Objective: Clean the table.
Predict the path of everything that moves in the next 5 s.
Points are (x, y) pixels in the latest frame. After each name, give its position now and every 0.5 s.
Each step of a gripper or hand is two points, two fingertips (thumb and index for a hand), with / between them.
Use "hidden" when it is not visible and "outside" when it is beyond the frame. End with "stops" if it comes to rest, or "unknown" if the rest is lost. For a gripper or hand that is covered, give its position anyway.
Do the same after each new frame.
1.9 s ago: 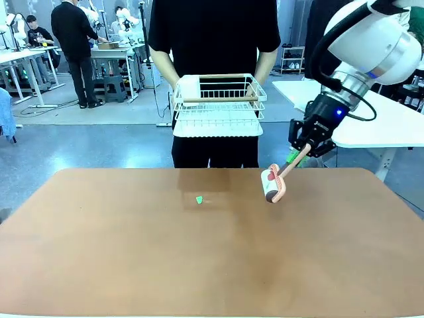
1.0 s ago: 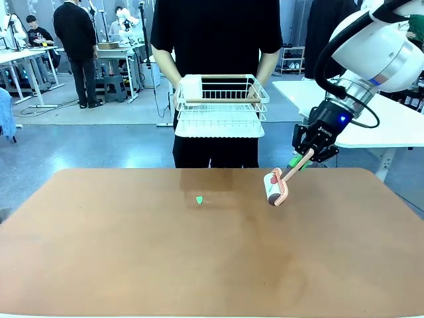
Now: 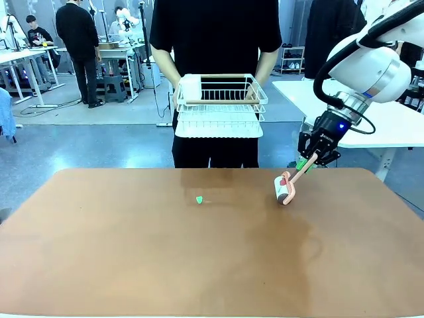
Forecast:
pink lint roller: (289, 184) (276, 188) (254, 189) (219, 190) (195, 190) (176, 191) (186, 179) (196, 167) (230, 162) (280, 161) (331, 160)
green paper scrap: (199, 199) (199, 199) (199, 199) (198, 197) (189, 185) (168, 191) (177, 182) (186, 173) (219, 169) (268, 169) (317, 169)
white wire dish rack: (220, 107) (219, 105) (217, 103) (217, 103) (216, 103) (215, 103) (214, 103) (212, 103) (209, 104) (204, 106) (199, 107)
human hand on the left: (183, 92)/(178, 105) (182, 91)/(177, 104) (181, 89)/(176, 103) (181, 89)/(176, 103) (181, 89)/(176, 103) (180, 89)/(176, 103) (179, 89)/(175, 102) (178, 89)/(174, 102) (175, 89)/(170, 102) (169, 90)/(165, 103) (164, 91)/(160, 103)
human hand on the right: (246, 99)/(255, 105) (245, 97)/(254, 104) (244, 95)/(252, 102) (243, 95)/(252, 102) (242, 95)/(251, 102) (242, 95)/(250, 102) (241, 94)/(250, 102) (241, 94)/(249, 101) (238, 95)/(247, 102) (234, 96)/(243, 102) (231, 97)/(238, 103)
robot's right gripper: (304, 172)/(299, 169) (299, 178)/(293, 175) (270, 179)/(265, 176) (230, 181)/(225, 178) (210, 181)/(204, 178) (189, 181)/(183, 179) (184, 182)/(178, 180) (198, 155)/(192, 153) (242, 144)/(236, 142) (310, 135)/(304, 134) (349, 146)/(342, 144)

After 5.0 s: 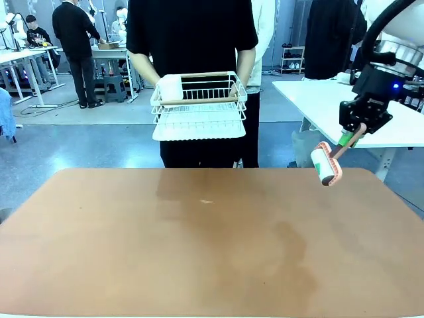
white wire dish rack: (199, 107) (199, 113) (200, 125) (205, 166) (206, 194) (206, 201) stops
human hand on the left: (164, 91)/(160, 103) (164, 95)/(159, 107) (163, 104)/(157, 116) (161, 134)/(153, 146) (159, 156)/(151, 167) (159, 158)/(153, 170) (167, 147)/(160, 155) (178, 145)/(170, 156) (170, 146)/(163, 156) stops
human hand on the right: (231, 97)/(238, 103) (231, 102)/(240, 108) (234, 112)/(243, 118) (242, 143)/(256, 146) (249, 164)/(264, 169) (255, 163)/(264, 170) (260, 155)/(263, 159) (265, 156)/(264, 166) (260, 153)/(261, 160) (246, 153)/(250, 161) (247, 152)/(252, 160)

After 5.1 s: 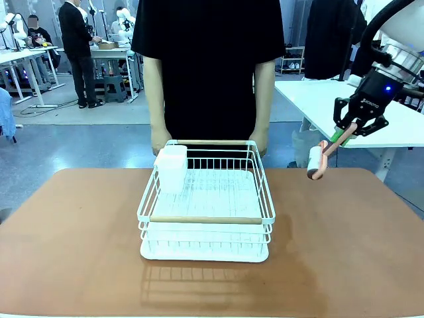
pink lint roller: (323, 156) (327, 153) (326, 164) (324, 174) (322, 185) (322, 188) (323, 189) (324, 194) stops
green paper scrap: (309, 162) (324, 167) hidden hidden hidden hidden hidden hidden hidden hidden hidden
human hand on the right: (248, 151)/(253, 159) (242, 153)/(248, 160) (241, 153)/(247, 161) (240, 153)/(246, 161) (240, 153)/(246, 162) (238, 153)/(244, 161) stops
robot's right gripper: (341, 144)/(334, 141) (339, 143)/(334, 138) (331, 156)/(329, 151) (332, 170)/(330, 164) (332, 180)/(331, 174) (335, 191)/(332, 173) (338, 200)/(332, 177) (346, 213)/(331, 186) (353, 205)/(335, 178) stops

